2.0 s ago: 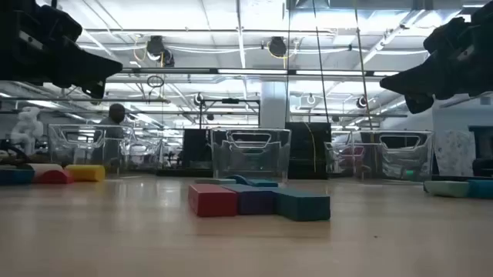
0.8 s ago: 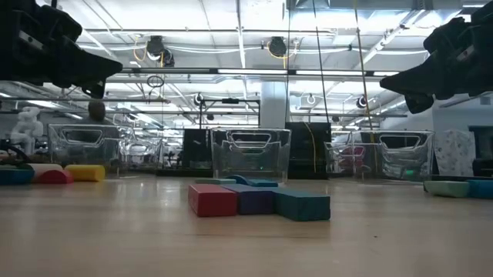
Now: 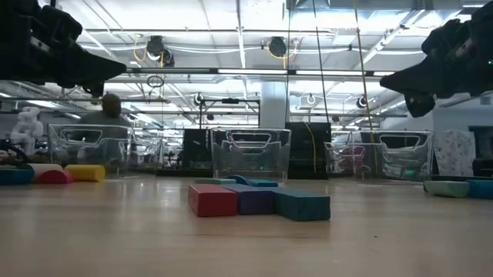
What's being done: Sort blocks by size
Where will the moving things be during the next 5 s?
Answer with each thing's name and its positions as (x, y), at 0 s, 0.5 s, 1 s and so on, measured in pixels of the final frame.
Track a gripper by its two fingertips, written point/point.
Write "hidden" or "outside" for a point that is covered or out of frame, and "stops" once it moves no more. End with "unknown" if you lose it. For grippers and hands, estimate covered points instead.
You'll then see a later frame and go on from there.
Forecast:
purple rectangular block: (454, 187) (454, 187) (454, 187) (454, 187) (454, 187) (454, 187) (454, 187) (452, 186) (437, 174) (399, 141) (366, 116)
robot's left gripper: (125, 69)/(125, 69) (127, 69)/(127, 69) (134, 86)/(133, 85) (141, 82)/(136, 74) (143, 81)/(141, 70) (144, 86)/(143, 75) (141, 95)/(140, 86) (141, 103)/(140, 93) (141, 103)/(141, 94) (142, 104)/(141, 95) (142, 116)/(143, 109)
robot's right gripper: (380, 83)/(380, 83) (374, 75)/(374, 76) (364, 100)/(363, 111) (324, 96)/(325, 108) (371, 142)/(369, 147) (434, 161)/(435, 158) (445, 182)/(447, 176) (455, 194)/(457, 190) (444, 184)/(445, 183) (400, 145)/(401, 147) (361, 118)/(362, 120)

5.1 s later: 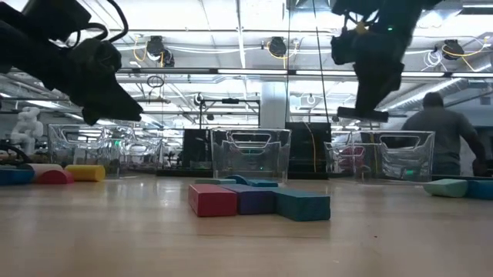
purple rectangular block: (363, 115) (360, 121) (368, 140) (367, 165) (367, 176) stops
clear plastic bin: (393, 157) (393, 157) (393, 157) (392, 157) (384, 157) stops
robot's left gripper: (142, 119)/(143, 111) (144, 132)/(145, 126) (143, 138)/(144, 133) (142, 138)/(144, 133) (143, 138)/(144, 133) (143, 138)/(144, 133) (142, 138)/(144, 133) (142, 138)/(144, 133) (141, 139)/(142, 134) (137, 137)/(138, 131) (137, 136)/(137, 130)
robot's right gripper: (358, 116)/(359, 118) (355, 119)/(359, 118) (367, 143)/(371, 141) (371, 169)/(375, 167) (372, 179)/(376, 176) (366, 167)/(371, 164) (363, 163)/(372, 160) (362, 132)/(373, 131) (377, 98)/(387, 104) (424, 107)/(435, 112) (481, 135)/(488, 129)

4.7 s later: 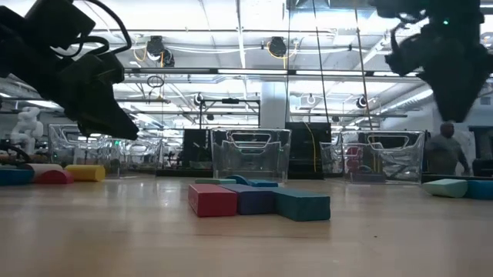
yellow rectangular block: hidden hidden hidden hidden hidden (482, 185) (458, 170) (417, 144) (377, 117) (358, 101) (356, 102)
light green half-round block: (445, 188) (445, 188) (445, 188) (445, 188) (443, 187) (439, 187) (432, 188) (425, 188) (417, 188) stops
blue half-round block: (483, 189) (483, 189) (483, 189) (483, 189) (481, 190) (476, 191) (472, 192) (470, 192) stops
robot's right gripper: (453, 122)/(464, 120) outside outside outside outside outside (465, 164)/(469, 165) (403, 125)/(407, 127) (376, 110)/(379, 111) (362, 109)/(366, 110) (362, 108)/(367, 108)

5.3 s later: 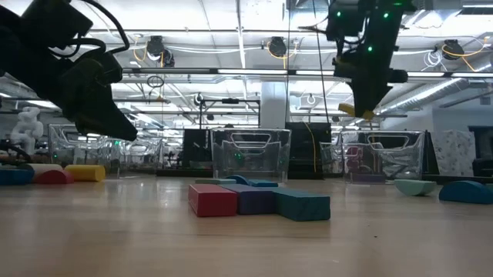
yellow rectangular block: (357, 112) (361, 128) (364, 149) (366, 168) (366, 175) stops
robot's left gripper: (136, 138)/(136, 133) (135, 138)/(136, 134) (133, 140)/(133, 135) (134, 139)/(134, 135) (134, 139)/(135, 134) (137, 135)/(138, 130) (140, 132)/(141, 127) (145, 124)/(147, 118) stops
robot's right gripper: (361, 117)/(366, 116) (363, 134)/(368, 132) (366, 152)/(371, 150) (374, 177)/(379, 175) (369, 177)/(377, 175) (357, 149)/(367, 148) (345, 115)/(353, 117) (347, 100)/(354, 107) (406, 123)/(414, 128) (478, 163)/(487, 155) outside

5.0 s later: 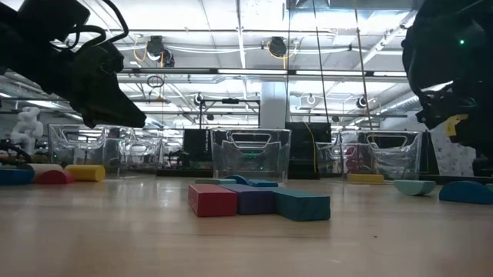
green rectangular block: (481, 190) (481, 190) (481, 190) (481, 190) (473, 191) (453, 183) (405, 145) (362, 106) (349, 104) (352, 120) (356, 137)
robot's right gripper: outside outside (462, 163)/(478, 160) (457, 186)/(488, 185) (457, 201)/(481, 198) (460, 198)/(469, 196) (409, 144)/(416, 144) (365, 106)/(371, 107) (355, 107)/(360, 108) (356, 113)/(361, 113) (355, 140)/(361, 139)

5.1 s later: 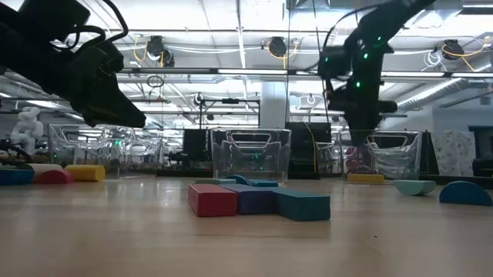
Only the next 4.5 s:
green rectangular block: (357, 140) (360, 159) (361, 171) stops
robot's left gripper: (145, 124)/(146, 119) (142, 129)/(143, 124) (141, 130)/(142, 125) (141, 129)/(143, 124) (145, 123)/(146, 117) (157, 99)/(156, 93) (157, 81)/(152, 72) (154, 84)/(147, 74) (160, 109)/(152, 100) (167, 107)/(160, 98)
robot's right gripper: (358, 146)/(363, 146) (368, 170)/(372, 168) (368, 172)/(374, 169) (367, 137)/(375, 136) (387, 114)/(394, 114) (405, 96)/(413, 100) (457, 92)/(462, 100) outside outside outside

